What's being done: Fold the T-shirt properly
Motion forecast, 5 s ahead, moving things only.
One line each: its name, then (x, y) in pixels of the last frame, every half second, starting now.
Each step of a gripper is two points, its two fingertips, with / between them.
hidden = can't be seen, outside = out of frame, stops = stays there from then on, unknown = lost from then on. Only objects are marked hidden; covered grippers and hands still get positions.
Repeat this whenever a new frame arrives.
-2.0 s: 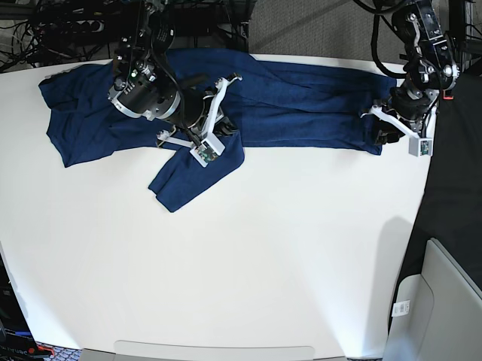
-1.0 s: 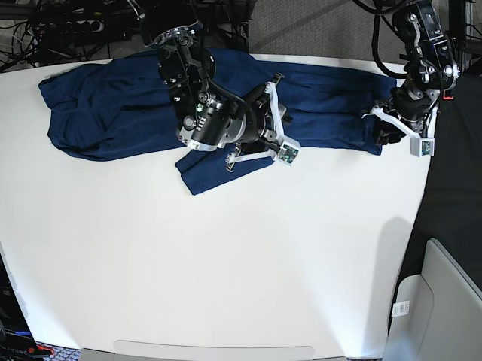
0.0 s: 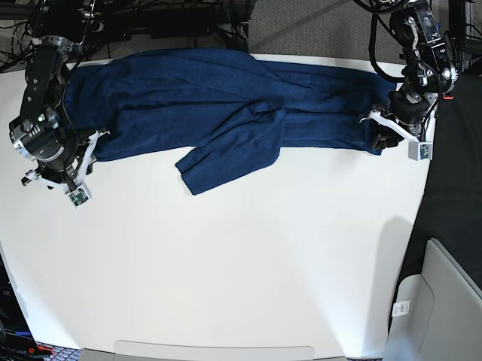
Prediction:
robot's right gripper: (88, 164)/(75, 171) (97, 154)/(86, 161) (100, 155)/(99, 155) (77, 125)/(77, 125) (95, 148)/(84, 155) (121, 144)/(99, 157) (115, 148)/(114, 149) (104, 132)/(103, 133) (88, 106)/(88, 107) (81, 108)/(72, 115) (144, 146)/(129, 152)

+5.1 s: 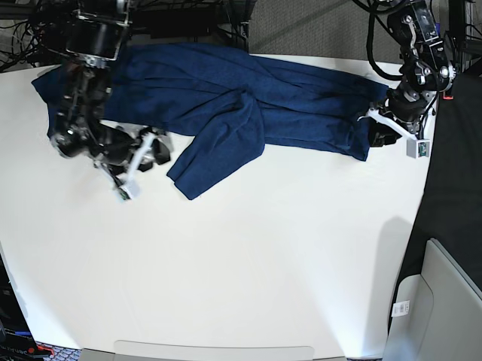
robot's left gripper: (382, 142)/(371, 143) (382, 140)/(371, 141) (382, 141)/(371, 142) (382, 137)/(371, 138) (397, 137)/(386, 138) (400, 136)/(389, 138) (401, 127)/(386, 129) (405, 133)/(389, 135) (388, 123)/(374, 127) (373, 120)/(360, 123) (345, 121)/(338, 122)
robot's right gripper: (167, 153)/(152, 160) (194, 176)/(179, 182) (225, 167)/(223, 168) (282, 161)/(281, 162) (339, 122)/(339, 124) (344, 120)/(338, 140) (218, 133)/(207, 150) (154, 110)/(142, 128) (140, 103)/(128, 121) stops

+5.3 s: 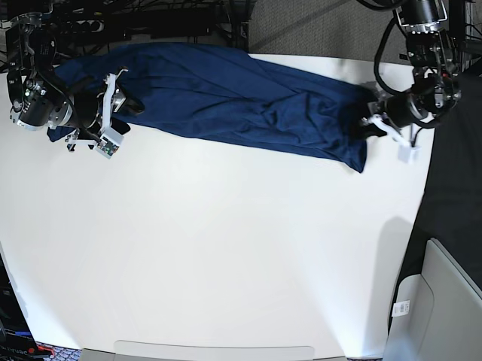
navy blue T-shirt: (209, 98) (217, 102) (220, 104) (205, 100) (202, 99) (201, 100) (202, 100) (197, 100) (195, 104) (203, 112) (211, 120)
robot's left gripper: (361, 135)/(359, 136) (386, 163)/(384, 164) (330, 153)/(327, 153) (255, 132)/(253, 131) (232, 123)/(226, 121) (275, 132)/(263, 127) (305, 130)/(293, 131) (287, 121)/(277, 122) (301, 147)/(298, 148) (302, 157)/(300, 157) (301, 155)/(299, 156)
robot's right gripper: (140, 104)/(128, 121) (140, 96)/(128, 114) (130, 101)/(122, 113) (125, 99)/(116, 110) (128, 100)/(119, 110) (120, 105)/(111, 115) (66, 95)/(55, 103) (44, 80)/(33, 87) (55, 71)/(38, 76) (87, 79)/(68, 83) (109, 82)/(92, 84)

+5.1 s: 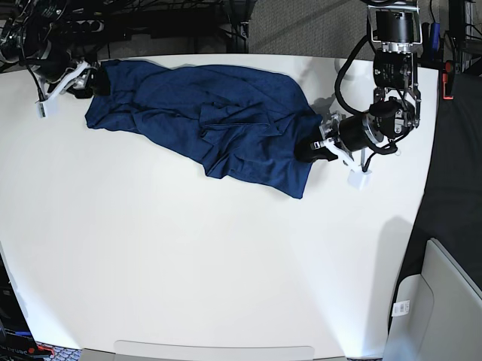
navy blue T-shirt: (212, 122) (215, 122) (212, 120) (200, 114) (213, 117) (229, 120) (240, 128) (246, 126) (250, 129) stops
robot's left gripper: (301, 155)/(299, 156) (301, 155)/(299, 156) (301, 149)/(299, 150) (291, 139)/(288, 139) (275, 132)/(273, 133) (274, 135)/(272, 135) (274, 133)/(272, 134) (274, 133)/(272, 134) (287, 132)/(282, 134) (334, 150)/(330, 152) (296, 131)/(290, 130)
robot's right gripper: (112, 87)/(95, 88) (129, 96)/(114, 96) (158, 102)/(147, 103) (110, 103)/(107, 103) (117, 126)/(114, 126) (219, 149)/(216, 150) (253, 167)/(251, 169) (284, 150)/(282, 152) (288, 155)/(271, 170) (224, 169)/(207, 178) (203, 160)/(186, 169)

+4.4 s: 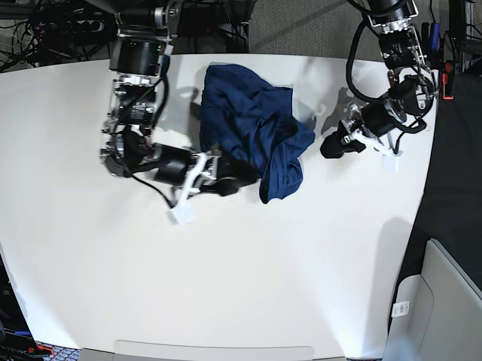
navy blue T-shirt: (252, 131) (252, 131) (252, 131) (252, 131) (252, 131) (252, 131) (254, 129) (256, 127) (257, 126) (260, 127) (264, 128)
robot's left gripper: (329, 151)/(325, 153) (305, 136)/(300, 135) (288, 135)/(279, 131) (287, 130)/(277, 126) (280, 120)/(262, 110) (282, 123)/(265, 112) (284, 127)/(283, 126) (295, 103)/(294, 103) (275, 91)/(274, 91) (307, 107)/(305, 104) (337, 126)/(323, 121)
robot's right gripper: (251, 172)/(235, 181) (205, 160)/(188, 169) (198, 159)/(181, 168) (197, 158)/(179, 167) (197, 162)/(180, 171) stops

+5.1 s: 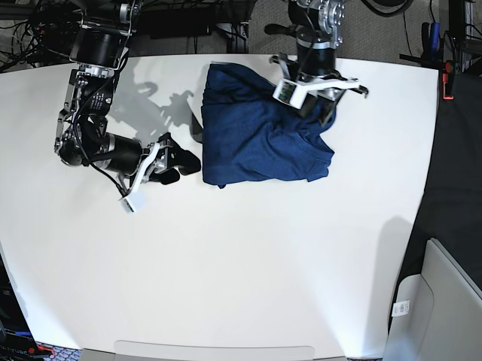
navy blue T-shirt: (264, 128) (264, 127) (264, 127) (264, 127) (264, 127) (265, 130) (274, 148) (277, 165) (276, 164) (271, 163) (267, 165)
robot's left gripper: (323, 121)/(309, 115) (302, 103)/(289, 97) (287, 133)/(272, 127) (277, 90)/(264, 83) (281, 94)/(276, 91) (283, 110)/(282, 109) (313, 136)/(312, 136) (314, 161)/(314, 160) (360, 163)/(360, 162) (329, 180)/(329, 180) (320, 192)/(320, 192)
robot's right gripper: (197, 161)/(179, 171) (197, 160)/(179, 170) (197, 162)/(179, 172) (197, 161)/(179, 170) (216, 204)/(209, 209) (244, 194)/(243, 195) (204, 161)/(203, 162) (179, 159)/(178, 160) (193, 208)/(192, 209) (203, 176)/(202, 176) (217, 155)/(216, 156)

